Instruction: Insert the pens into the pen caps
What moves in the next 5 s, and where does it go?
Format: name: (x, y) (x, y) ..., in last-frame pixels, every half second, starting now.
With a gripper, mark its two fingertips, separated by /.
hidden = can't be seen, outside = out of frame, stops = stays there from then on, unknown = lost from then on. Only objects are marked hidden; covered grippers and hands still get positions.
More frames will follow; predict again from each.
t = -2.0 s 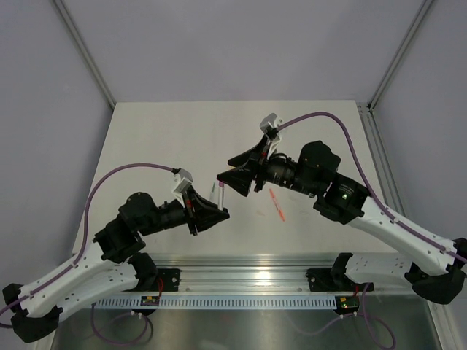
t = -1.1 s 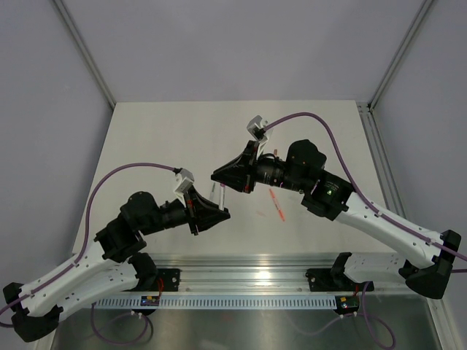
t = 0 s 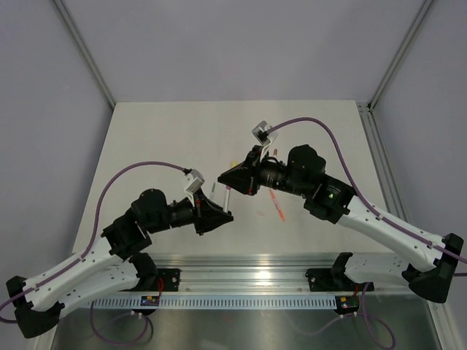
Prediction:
white pen with pink cap: (226, 201) (227, 209) (225, 216) (221, 225) (217, 231) (212, 236) (212, 236) (217, 234) (225, 219) (225, 212) (225, 205)
robot's left gripper: (232, 214)/(233, 215) (228, 222)/(229, 224) (229, 227)/(230, 229) (223, 237)/(224, 239) (216, 246)/(218, 247) (213, 250)/(215, 252) (214, 249)/(215, 250) (219, 240)/(220, 242) (230, 222)/(231, 224) (233, 208)/(233, 210) (233, 207)/(233, 209)
robot's right gripper: (219, 178)/(220, 176) (222, 188)/(223, 187) (219, 195)/(220, 194) (217, 208)/(218, 207) (212, 216)/(213, 215) (211, 223)/(212, 223) (217, 231)/(218, 230) (216, 223)/(218, 222) (216, 210)/(220, 208) (220, 197)/(233, 190) (221, 199)/(231, 192)

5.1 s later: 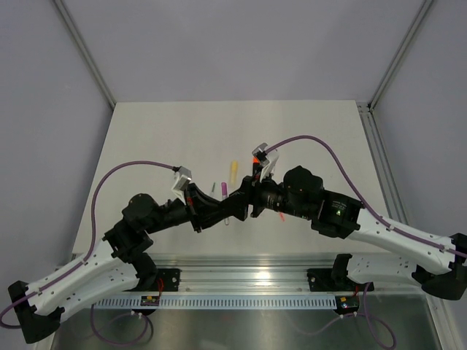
white pen with pink cap: (225, 203) (224, 202) (224, 202) (224, 202) (223, 206) (224, 212) (222, 218) (220, 224) (217, 229) stops
robot's left gripper: (233, 207)/(233, 209) (231, 207)/(232, 209) (231, 205)/(232, 207) (231, 206)/(232, 208) (230, 209)/(231, 211) (230, 215)/(231, 217) (226, 218)/(227, 220) (222, 226)/(223, 228) (222, 231)/(223, 233) stops
robot's right gripper: (219, 203)/(229, 195) (223, 194)/(233, 185) (216, 184)/(224, 179) (220, 182)/(221, 181) (218, 186)/(218, 185) (222, 195)/(223, 194) (220, 198)/(221, 197) (216, 209)/(216, 209) (218, 214)/(219, 213) stops

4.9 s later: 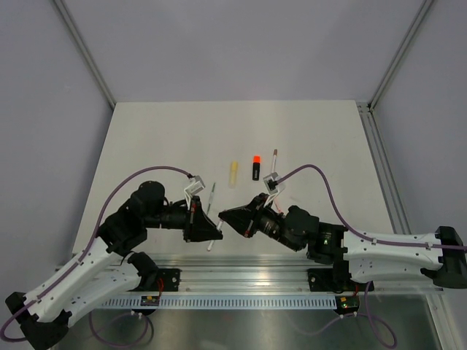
white pen with pink cap: (217, 231) (223, 217) (224, 216) (231, 206) (231, 206) (231, 208) (228, 209) stops
robot's left gripper: (222, 231)/(223, 232) (229, 220)/(230, 222) (231, 218)/(232, 220) (233, 209)/(235, 223) (238, 207)/(240, 229) (244, 217)/(242, 233) (239, 226)/(238, 231) (238, 227)/(238, 229) (236, 226)/(236, 228) (236, 224)/(236, 226) (236, 222)/(237, 224)
robot's right gripper: (219, 217)/(220, 216) (219, 211)/(222, 209) (218, 208)/(219, 207) (224, 199)/(226, 198) (224, 200)/(226, 199) (222, 204)/(223, 202) (219, 204)/(220, 202) (219, 204)/(219, 202) (218, 211)/(224, 198) (233, 209)/(242, 191) (223, 188)/(234, 176)

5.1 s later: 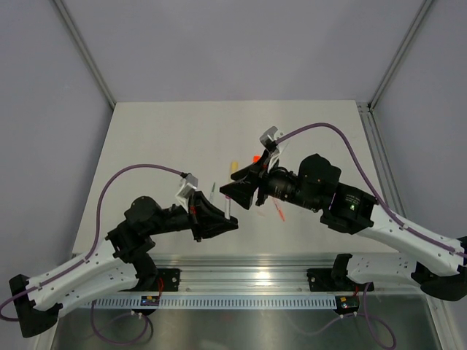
white pen with pink cap: (228, 206) (228, 206) (227, 209) (227, 212) (226, 217) (225, 221) (221, 225) (218, 228) (216, 225) (213, 223) (209, 223)
robot's left gripper: (238, 222)/(238, 224) (238, 222)/(238, 224) (237, 223)/(237, 225) (236, 227)/(236, 229) (236, 232)/(236, 234) (232, 240)/(232, 242) (224, 243)/(224, 245) (222, 243)/(222, 245) (218, 236)/(218, 238) stops
robot's right gripper: (221, 187)/(231, 175) (220, 187)/(225, 181) (219, 190)/(221, 188) (220, 193)/(220, 191) (221, 200)/(222, 198) (221, 208)/(222, 206) (213, 213)/(214, 211) (213, 213)/(215, 212) (216, 212)/(217, 211) (212, 209)/(214, 209) (202, 209)/(205, 209)

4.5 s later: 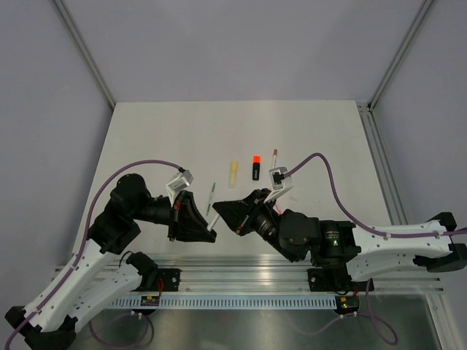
white pen with pink cap: (213, 223) (209, 223) (213, 219) (218, 212) (216, 206) (215, 206) (217, 206) (217, 206) (220, 207) (222, 213) (221, 222)
robot's left gripper: (217, 233)/(216, 235) (217, 234)/(217, 236) (218, 234)/(218, 236) (229, 223)/(229, 225) (226, 215)/(226, 217) (226, 216)/(226, 218) (228, 215)/(228, 217) (229, 215)/(228, 217) (230, 215)/(230, 218) (231, 220)/(231, 222) (228, 230)/(228, 233)
robot's right gripper: (212, 209)/(215, 209) (203, 209)/(205, 209) (211, 212)/(214, 211) (221, 220)/(231, 213) (231, 228)/(241, 208) (214, 197)/(226, 177) (207, 188)/(214, 179) (210, 186)/(212, 184) (211, 187)/(213, 185) (218, 194)/(220, 192) (218, 207)/(219, 205)

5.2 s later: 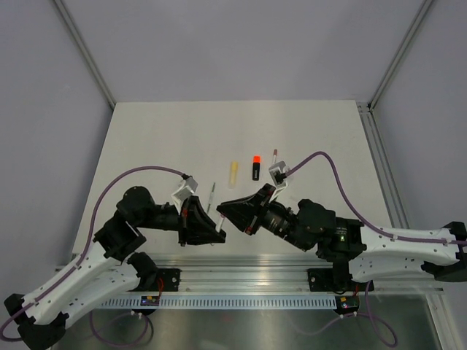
white pen with pink cap: (220, 224) (216, 227) (212, 231) (211, 231) (211, 226) (210, 221) (209, 216) (210, 218) (211, 218) (213, 216) (215, 214)
robot's left gripper: (226, 233)/(226, 235) (220, 235)/(220, 237) (219, 238)/(219, 240) (218, 239)/(217, 240) (222, 229)/(221, 231) (223, 227)/(223, 229) (223, 218)/(221, 240) (225, 214)/(227, 237) (228, 216)/(231, 236) (229, 223)/(230, 229) (227, 225)/(227, 228)
robot's right gripper: (216, 209)/(218, 208) (210, 213)/(212, 212) (205, 218)/(207, 217) (201, 222)/(203, 221) (214, 220)/(216, 219) (205, 215)/(207, 214) (204, 210)/(206, 208) (204, 214)/(206, 212) (210, 210)/(212, 208) stops

